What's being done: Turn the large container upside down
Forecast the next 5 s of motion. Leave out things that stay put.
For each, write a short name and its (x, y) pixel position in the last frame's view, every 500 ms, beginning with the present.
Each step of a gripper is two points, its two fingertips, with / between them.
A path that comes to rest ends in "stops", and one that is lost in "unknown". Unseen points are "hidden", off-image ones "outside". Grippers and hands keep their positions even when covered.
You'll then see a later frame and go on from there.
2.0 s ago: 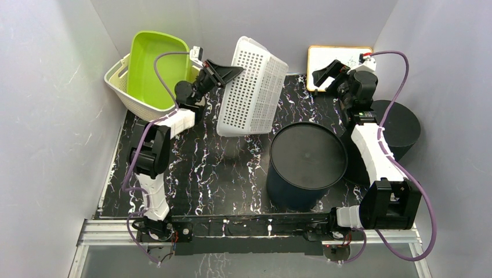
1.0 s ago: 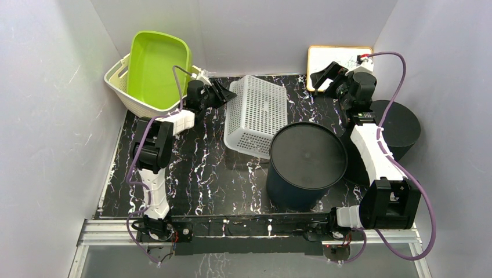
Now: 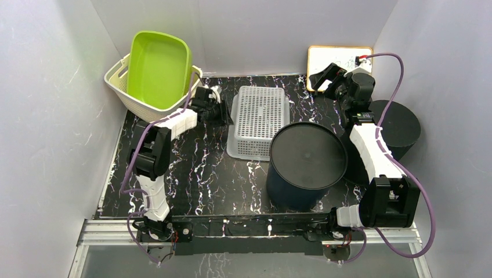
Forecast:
white perforated basket: (258, 123) (283, 121) (301, 117) stops
green plastic tub: (158, 73) (158, 73) (158, 73) (158, 73) (158, 73) (158, 73) (158, 73) (158, 73) (159, 71) (172, 67) (184, 63)
robot's left gripper: (225, 125)/(233, 123) (253, 119)/(260, 118) (268, 116)/(274, 115) (263, 121)/(271, 122) (224, 84)/(239, 88) (175, 76)/(196, 78) (174, 72)/(196, 75) (176, 76)/(192, 76) (186, 75)/(188, 75) (173, 56)/(175, 56) (188, 51)/(190, 51)
robot's right gripper: (312, 76)/(330, 84) (312, 74)/(331, 82) (312, 74)/(331, 82) (313, 74)/(331, 82) (311, 75)/(329, 83) (309, 76)/(327, 84) (309, 79)/(326, 87) (308, 82)/(325, 89) stops

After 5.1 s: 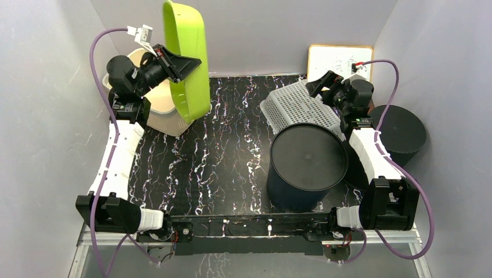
green plastic tub: (188, 61) (204, 84) (218, 111) (230, 132) (232, 136) (233, 140) (234, 143) (234, 143) (227, 131) (221, 117) (223, 110)
large cream laundry basket: (155, 91) (155, 91) (155, 91) (155, 91) (155, 91) (155, 91) (155, 91) (155, 91) (152, 88) (150, 84) (149, 81)
robot's left gripper: (198, 59)/(199, 59) (204, 64)/(204, 64) (215, 99)/(215, 98) (218, 110)/(217, 108) (208, 125)/(214, 119) (195, 135)/(205, 131) (201, 144)/(212, 144) (212, 151)/(225, 150) (219, 127)/(234, 125) (211, 103)/(225, 101) (210, 101)/(224, 98)

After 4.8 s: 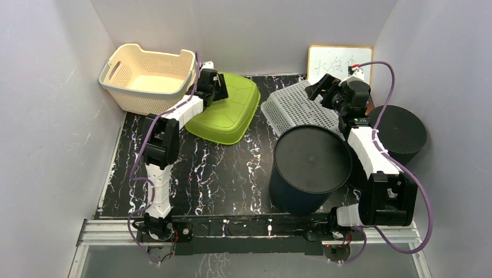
green plastic tub: (222, 108) (224, 113) (228, 117) (232, 100) stops
robot's left gripper: (211, 97)/(224, 94) (212, 107)/(226, 105) (217, 113)/(231, 113) (222, 92)/(236, 91) (220, 94)/(240, 97) (192, 67)/(214, 74) (178, 76)/(199, 82) (176, 84)/(192, 88) (183, 85)/(192, 87) (178, 81)/(187, 82) (173, 85)/(188, 87)

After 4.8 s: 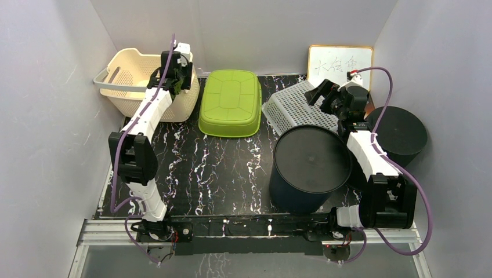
large cream laundry basket: (148, 85) (151, 88) (151, 88) (151, 85) (148, 80) (139, 66) (165, 89) (149, 87) (154, 77) (150, 73) (153, 84)
robot's left gripper: (176, 80)/(185, 81) (173, 72)/(191, 76) (187, 79)/(200, 83) (192, 82)/(194, 82) (191, 80)/(193, 80) (173, 46)/(177, 45) (179, 62)/(181, 61) (136, 54)/(136, 51) (133, 49)/(132, 47) (119, 68)/(117, 68) (121, 97)/(118, 96)

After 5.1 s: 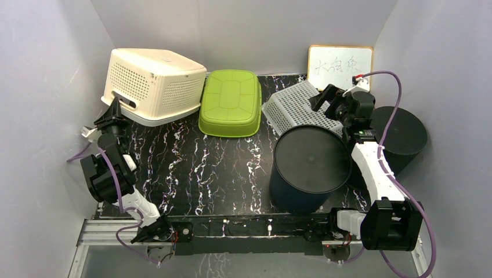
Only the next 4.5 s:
large cream laundry basket: (153, 86) (155, 94) (155, 97) (154, 98) (153, 98) (147, 98) (152, 98) stops
robot's left gripper: (121, 99)/(118, 98) (138, 128)/(135, 121) (139, 140)/(137, 126) (135, 150)/(138, 132) (133, 154)/(138, 133) (119, 149)/(127, 127) (128, 149)/(134, 129) (129, 120)/(145, 103) (172, 98)/(195, 92) (180, 101)/(204, 98)
robot's right gripper: (311, 98)/(331, 105) (311, 100)/(330, 107) (310, 100)/(330, 107) (310, 100)/(329, 107) (310, 101)/(329, 108) (309, 104)/(328, 111) (309, 102)/(328, 109) (281, 104)/(302, 107) (253, 94)/(275, 89) (246, 97)/(271, 93)

